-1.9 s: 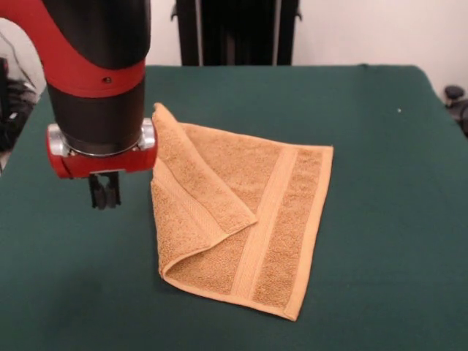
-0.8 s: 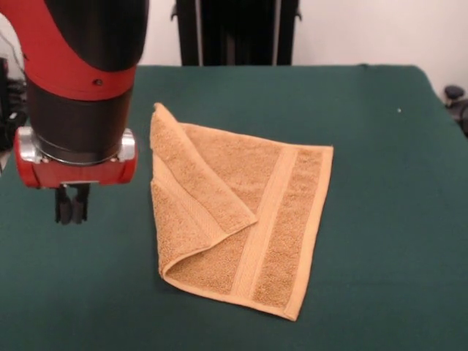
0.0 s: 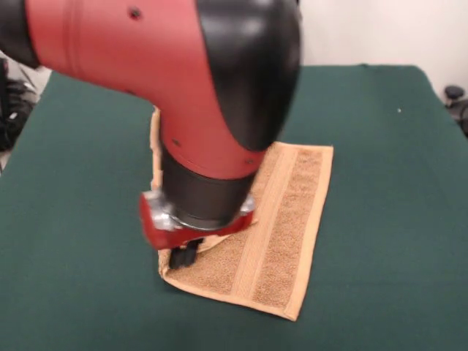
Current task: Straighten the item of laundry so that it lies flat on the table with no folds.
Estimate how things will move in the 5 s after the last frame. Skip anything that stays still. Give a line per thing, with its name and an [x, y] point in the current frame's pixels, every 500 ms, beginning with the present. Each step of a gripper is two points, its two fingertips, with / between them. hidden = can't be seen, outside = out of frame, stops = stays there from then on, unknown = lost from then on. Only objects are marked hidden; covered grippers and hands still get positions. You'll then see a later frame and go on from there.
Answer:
gripper: [229, 241]/[229, 241] [222, 252]/[222, 252] [211, 277]/[211, 277] [203, 279]/[203, 279] [193, 272]/[193, 272] [202, 273]/[202, 273] [205, 273]/[205, 273] [175, 235]/[175, 235] [173, 237]/[173, 237] [176, 246]/[176, 246] [185, 228]/[185, 228]

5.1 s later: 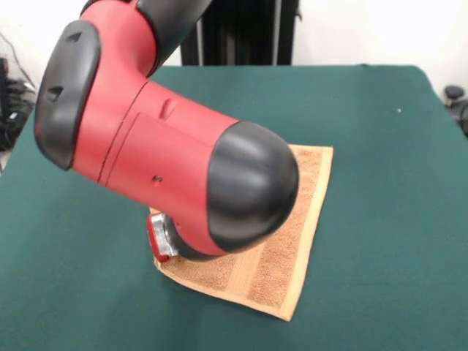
orange towel: [236, 211] [233, 205] [228, 200] [229, 201] [230, 203] [229, 205] [224, 206] [212, 207] [201, 208] [198, 209] [197, 209]
gripper: [177, 245]/[177, 245] [187, 215]/[187, 215] [198, 167]/[198, 167] [202, 170]/[202, 170] [203, 172]/[203, 172] [181, 164]/[181, 164] [160, 157]/[160, 157] [108, 159]/[108, 159] [25, 166]/[25, 166] outside outside

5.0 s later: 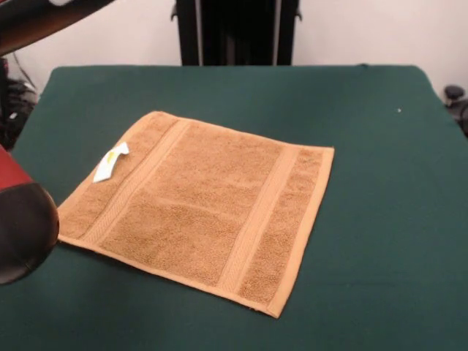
gripper: outside [54, 252]/[54, 252] [128, 276]/[128, 276] [184, 310]/[184, 310] [220, 275]/[220, 275] [226, 213]/[226, 213] [227, 227]/[227, 227] [203, 253]/[203, 253] [186, 282]/[186, 282] [185, 290]/[185, 290] [185, 290]/[185, 290]

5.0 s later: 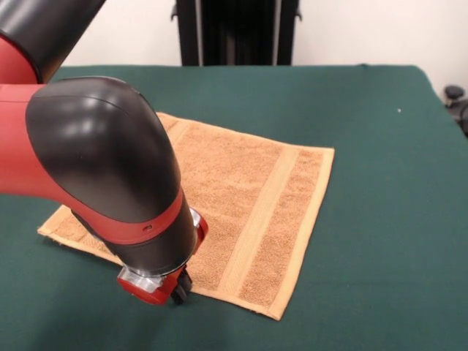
orange towel: [197, 212] [197, 212] [197, 211] [197, 211] [197, 211] [197, 211] [197, 211] [197, 211] [196, 226] [195, 241] [191, 263]
gripper: [185, 290]/[185, 290] [185, 290]/[185, 290] [184, 289]/[184, 289] [186, 282]/[186, 282] [193, 270]/[193, 270] [198, 263]/[198, 263] [195, 260]/[195, 260] [196, 263]/[196, 263] [195, 276]/[195, 276] [177, 329]/[177, 329] [178, 334]/[178, 334]

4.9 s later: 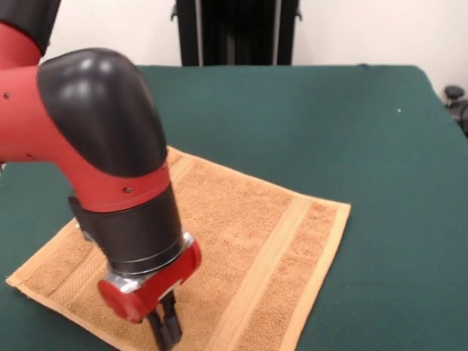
orange towel: [191, 264] [192, 260] [191, 263] [191, 263] [191, 263] [191, 263] [191, 263] [190, 263] [189, 268] [187, 276] [186, 279]
gripper: [172, 343]/[172, 343] [216, 294]/[216, 294] [216, 265]/[216, 265] [211, 245]/[211, 245] [217, 245]/[217, 245] [201, 268]/[201, 268] [188, 285]/[188, 285] [187, 288]/[187, 288] [180, 306]/[180, 306] [173, 323]/[173, 323] [171, 323]/[171, 323]

